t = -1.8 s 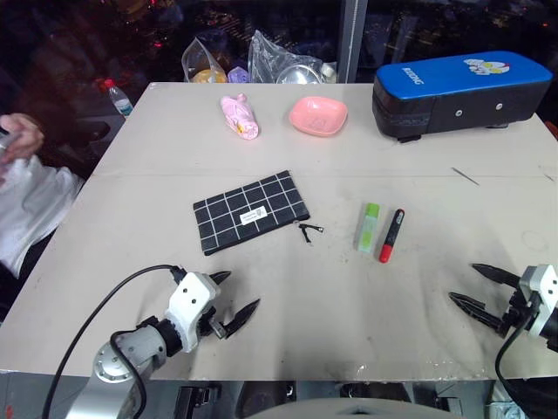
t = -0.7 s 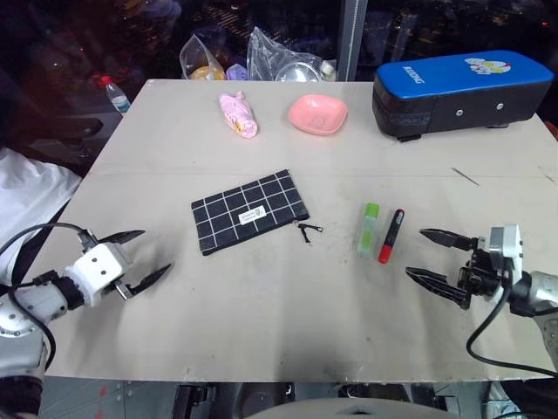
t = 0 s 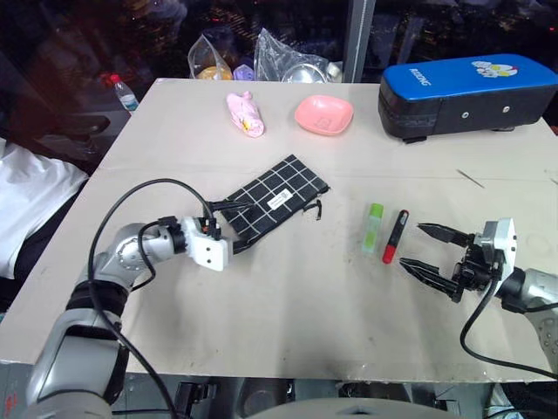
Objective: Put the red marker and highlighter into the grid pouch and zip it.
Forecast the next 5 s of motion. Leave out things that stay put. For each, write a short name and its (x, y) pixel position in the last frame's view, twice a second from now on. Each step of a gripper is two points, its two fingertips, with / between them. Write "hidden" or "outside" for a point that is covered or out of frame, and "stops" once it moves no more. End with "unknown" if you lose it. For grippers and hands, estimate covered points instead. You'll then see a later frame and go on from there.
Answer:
black grid pouch: (272, 201) (294, 195) (315, 188) (331, 183) (334, 186) (332, 188) (333, 185) (334, 182) (335, 179) (334, 175) (332, 171)
left gripper: (255, 204)/(259, 237) (272, 199)/(275, 222) (288, 193)/(290, 206) (301, 190)/(303, 196) (301, 201)/(303, 205) (301, 204)/(303, 208) (303, 201)/(306, 204) (305, 197)/(308, 201) (306, 193)/(308, 197) (306, 188)/(308, 192) (305, 183)/(308, 188)
right gripper: (398, 259)/(417, 225) (387, 236)/(410, 207) (375, 213)/(402, 190) (364, 186)/(397, 171) (373, 178)/(378, 175) (366, 182)/(371, 179) (340, 193)/(346, 185) (313, 204)/(321, 191) (325, 210)/(338, 191) (355, 220)/(373, 210) (385, 231)/(408, 230)

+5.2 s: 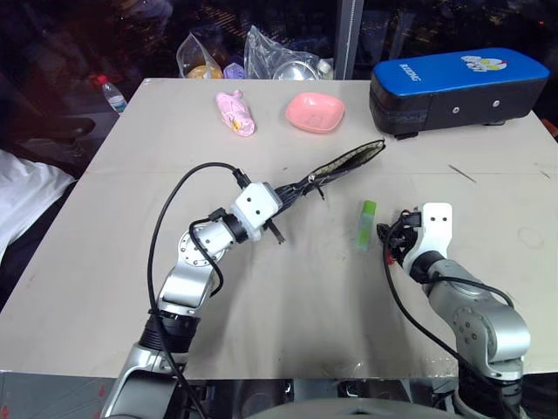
black grid pouch: (332, 171) (333, 172) (335, 173) (343, 174) (362, 184) (366, 182) (355, 175) (337, 167) (333, 166) (336, 165) (349, 169)
red and black marker: (397, 237) (404, 240) (411, 226) (434, 161) (398, 183) (360, 185) (350, 187) hidden hidden (324, 175) (335, 177)
green highlighter: (368, 228) (368, 228) (368, 228) (368, 228) (368, 228) (368, 228) (368, 228) (368, 227) (374, 216) (401, 168) (391, 160)
left gripper: (305, 183)/(308, 188) (306, 184)/(309, 189) (308, 185)/(311, 190) (314, 187)/(316, 191) (326, 191)/(328, 196) (336, 193)/(337, 197) (323, 183)/(326, 187) (304, 170)/(306, 174) (302, 170)/(304, 174) (307, 173)/(309, 178) (319, 177)/(322, 182)
right gripper: (379, 235)/(407, 233) (396, 242)/(410, 241) (405, 230)/(416, 226) (425, 169)/(433, 158) (394, 186)/(394, 177) (347, 190)/(345, 182) (355, 198)/(359, 157) (346, 212)/(377, 191) (362, 226)/(384, 219) (399, 182)/(414, 167) (401, 169)/(402, 149)

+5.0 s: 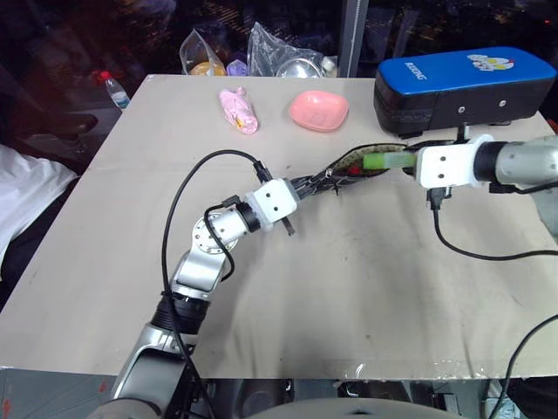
black grid pouch: (349, 169) (360, 175) (364, 176) (367, 179) (367, 182) (365, 186) (364, 187) (364, 184) (361, 177) (356, 179) (340, 183)
red and black marker: (335, 177) hidden (353, 187) (353, 189) (350, 192) (347, 192) (346, 192) (343, 191) hidden hidden hidden
green highlighter: (391, 160) (354, 181) (359, 184) (359, 187) (356, 190) (354, 192) (353, 192) (352, 189) hidden hidden hidden
left gripper: (319, 177)/(322, 182) (330, 184)/(332, 189) (330, 182)/(332, 186) (333, 189)/(334, 193) (335, 194)/(336, 199) (333, 197)/(335, 202) (331, 199)/(333, 204) (330, 200)/(332, 204) (330, 200)/(331, 204) (327, 203)/(329, 208) (300, 198)/(308, 205)
right gripper: (401, 169)/(402, 149) (343, 187)/(344, 168) (382, 176)/(408, 140) (331, 223)/(352, 197) (324, 211)/(340, 195) (325, 208)/(331, 199) (329, 204)/(333, 199) (337, 197)/(340, 193) (354, 175)/(357, 170) (396, 160)/(400, 155) (405, 191)/(408, 186)

